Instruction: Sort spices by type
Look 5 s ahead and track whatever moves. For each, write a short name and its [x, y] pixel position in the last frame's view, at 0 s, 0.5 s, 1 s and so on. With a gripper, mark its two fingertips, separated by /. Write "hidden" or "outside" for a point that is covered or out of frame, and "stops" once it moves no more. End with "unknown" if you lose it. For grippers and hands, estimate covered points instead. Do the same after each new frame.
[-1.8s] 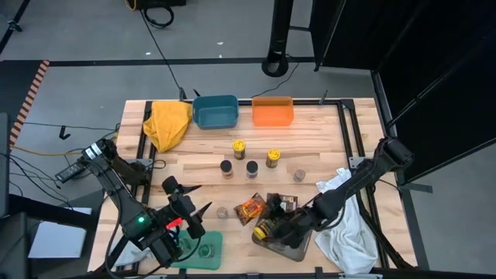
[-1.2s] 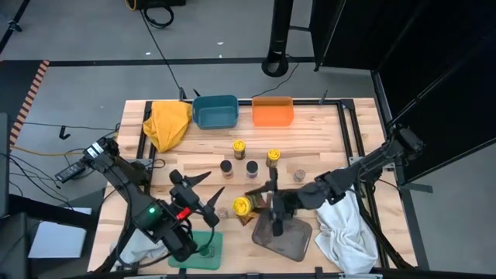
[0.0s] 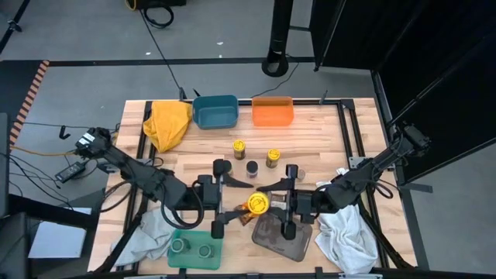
yellow-lidded spice jar: [258, 204] [257, 198] [256, 193] [256, 190] [263, 182] [261, 181] [259, 180] [257, 179] [261, 186] [273, 205] [269, 204]
robot's left gripper: [254, 185]/[254, 208] [258, 183]/[257, 206] [259, 181]/[259, 201] [260, 182]/[259, 199] [261, 175]/[261, 193] [262, 174]/[262, 191] [262, 176]/[262, 193] [259, 173]/[259, 187] [265, 181]/[267, 194] [279, 205]/[279, 219] [272, 199]/[274, 211]
robot's right gripper: [257, 207]/[258, 191] [254, 204]/[255, 188] [251, 200]/[252, 184] [251, 199]/[252, 182] [270, 186]/[275, 167] [269, 186]/[273, 169] [273, 184]/[277, 166] [272, 188]/[275, 171] [279, 192]/[279, 178] [300, 196]/[299, 181] [308, 207]/[305, 191]

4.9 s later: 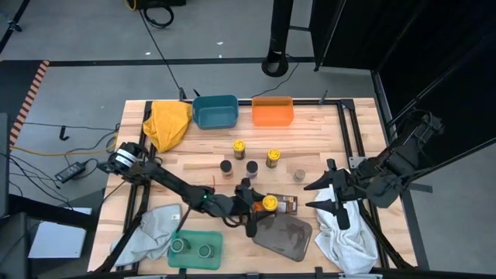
yellow-lidded spice jar: [269, 204] [271, 206] [273, 209] [274, 212] [273, 215] [273, 215] [272, 216] [271, 217] [269, 221] [268, 228] [268, 230]
robot's left gripper: [272, 198]/[274, 210] [269, 199]/[272, 210] [271, 200]/[274, 211] [278, 205]/[280, 217] [277, 207]/[280, 219] [277, 206]/[279, 218] [276, 204]/[280, 220] [276, 203]/[280, 220] [278, 206]/[281, 224] [281, 209]/[284, 227] [278, 178]/[281, 199]
robot's right gripper: [306, 205]/[305, 190] [308, 207]/[306, 191] [308, 206]/[306, 191] [309, 205]/[307, 190] [309, 205]/[307, 189] [309, 204]/[308, 189] [310, 203]/[308, 188] [310, 203]/[308, 188] [311, 203]/[310, 189] [311, 204]/[310, 189] [304, 214]/[301, 199]

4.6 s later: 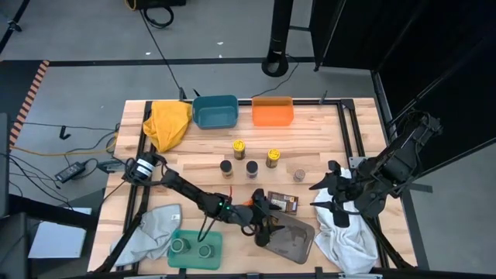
yellow-lidded spice jar: [268, 229] [268, 230] [267, 231] [266, 231] [265, 231] hidden hidden [261, 221] [267, 206] [270, 206] [270, 210]
robot's left gripper: [283, 207]/[285, 225] [271, 170]/[274, 192] [242, 152]/[246, 175] [240, 153]/[243, 177] [233, 147]/[235, 171] [232, 148]/[235, 172] [232, 148]/[235, 172] [232, 148]/[235, 172] [232, 147]/[235, 171] [231, 145]/[235, 169] [231, 143]/[235, 166]
robot's right gripper: [311, 205]/[310, 190] [297, 219]/[292, 204] [280, 235]/[272, 226] [275, 238]/[265, 231] [271, 238]/[262, 232] [271, 236]/[262, 230] [268, 235]/[262, 227] [251, 232]/[248, 221] [262, 213]/[263, 203] [265, 211]/[267, 201] [265, 215]/[266, 205]

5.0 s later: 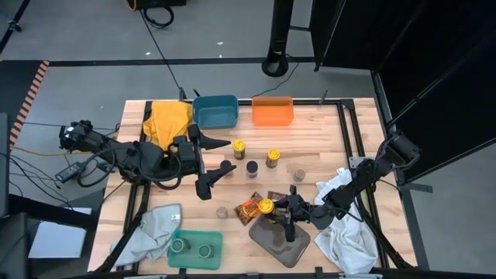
yellow-lidded spice jar: [270, 210] [264, 216] [264, 218] [266, 221] [268, 222] [268, 222] [269, 222] [275, 222] [279, 223] stops
gray tray: [280, 239] [280, 239] [279, 240] [278, 241] [276, 242] [275, 242] [277, 241] [284, 240] [291, 238] [295, 237] [295, 236]
robot's right gripper: [265, 215]/[266, 205] [259, 220]/[260, 210] [259, 224]/[260, 213] [259, 226]/[260, 212] [259, 227]/[260, 211] [275, 239]/[272, 224] [285, 252]/[285, 251] [297, 239]/[297, 239] [313, 230]/[313, 230] [298, 213]/[298, 213] [282, 202]/[282, 202]

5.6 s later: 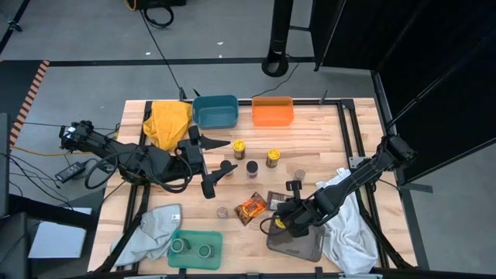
yellow-lidded spice jar: [280, 223] [279, 229] [279, 236] stops
gray tray: [295, 236] [296, 241] [298, 245] stops
robot's left gripper: [230, 142]/[237, 165] [230, 142]/[237, 165] [230, 142]/[237, 165] [230, 142]/[236, 164] [210, 130]/[216, 151] [206, 128]/[214, 148] [203, 123]/[213, 142] stops
robot's right gripper: [284, 207]/[284, 207] [283, 215]/[283, 215] [284, 225]/[284, 225] [279, 216]/[279, 216] [279, 170]/[280, 161] [276, 163]/[273, 147] [275, 162]/[271, 145] [272, 163]/[269, 147] [271, 162]/[268, 148] [276, 164]/[273, 152] [274, 163]/[272, 152]

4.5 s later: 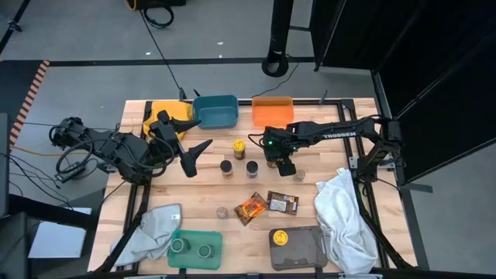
yellow-lidded spice jar: [273, 158] [274, 160] [277, 164] [287, 184] [299, 211] [302, 230] [297, 234] hidden hidden [294, 232] [294, 232]
robot's right gripper: [276, 164]/[273, 152] [274, 163]/[272, 152] [276, 167]/[274, 155] [290, 188]/[288, 175] [305, 220]/[303, 206] [307, 237]/[304, 223] [302, 240]/[298, 226] [297, 238]/[294, 224] [296, 241]/[291, 224] [296, 236]/[290, 218] [264, 169]/[263, 151]

